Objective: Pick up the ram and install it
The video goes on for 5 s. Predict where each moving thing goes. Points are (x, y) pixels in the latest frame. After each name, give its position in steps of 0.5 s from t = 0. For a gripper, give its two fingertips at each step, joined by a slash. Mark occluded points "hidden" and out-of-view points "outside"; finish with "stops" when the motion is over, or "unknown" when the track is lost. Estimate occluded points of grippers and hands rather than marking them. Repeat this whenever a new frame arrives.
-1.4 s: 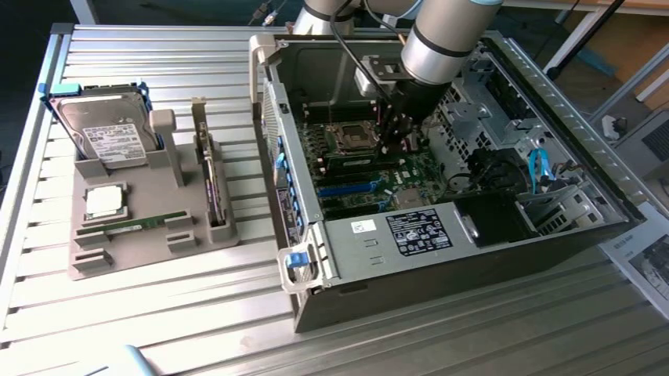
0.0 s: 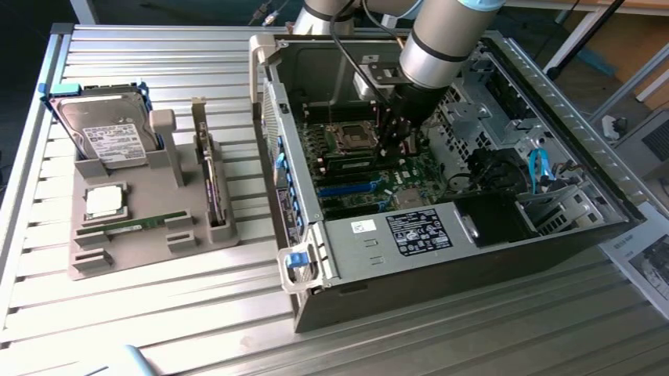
black robot gripper: (377, 161)/(376, 158) (378, 163)/(376, 156) (378, 165)/(375, 155) (378, 165)/(375, 155) (379, 163)/(376, 153) (380, 161)/(377, 150) (383, 156)/(380, 145) (385, 150)/(382, 140) (388, 145)/(384, 134) (390, 139)/(386, 129) (393, 133)/(389, 123)

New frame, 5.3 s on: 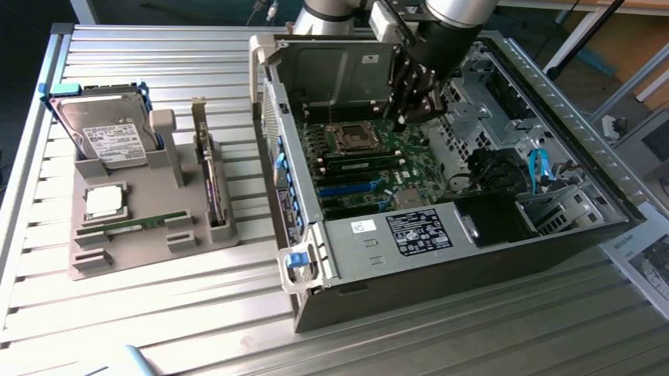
black robot gripper: (394, 129)/(390, 120) (396, 127)/(391, 117) (397, 124)/(393, 115) (399, 122)/(395, 112) (400, 119)/(396, 110) stops

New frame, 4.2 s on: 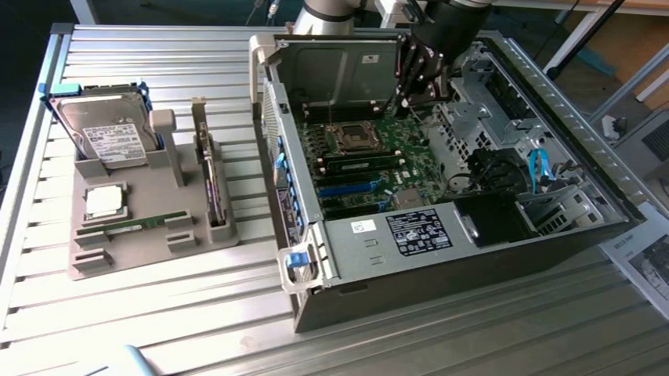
black robot gripper: (397, 115)/(396, 112) (397, 115)/(396, 112) (401, 115)/(400, 111) (408, 114)/(407, 111) (415, 113)/(414, 110) (419, 113)/(418, 110) (419, 114)/(418, 110) (417, 118)/(416, 114) (415, 121)/(414, 118) (413, 124)/(412, 121) (411, 128)/(410, 125)

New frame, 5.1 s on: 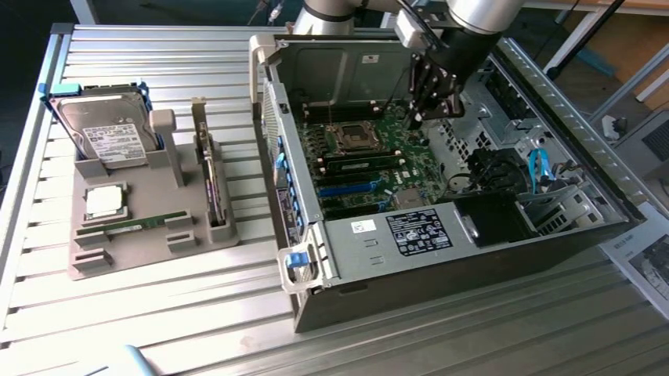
black robot gripper: (411, 128)/(410, 125) (409, 132)/(408, 129) (407, 136)/(406, 133) (405, 140)/(404, 137) (403, 144)/(402, 140) (401, 148)/(400, 144) (399, 151)/(398, 148) stops

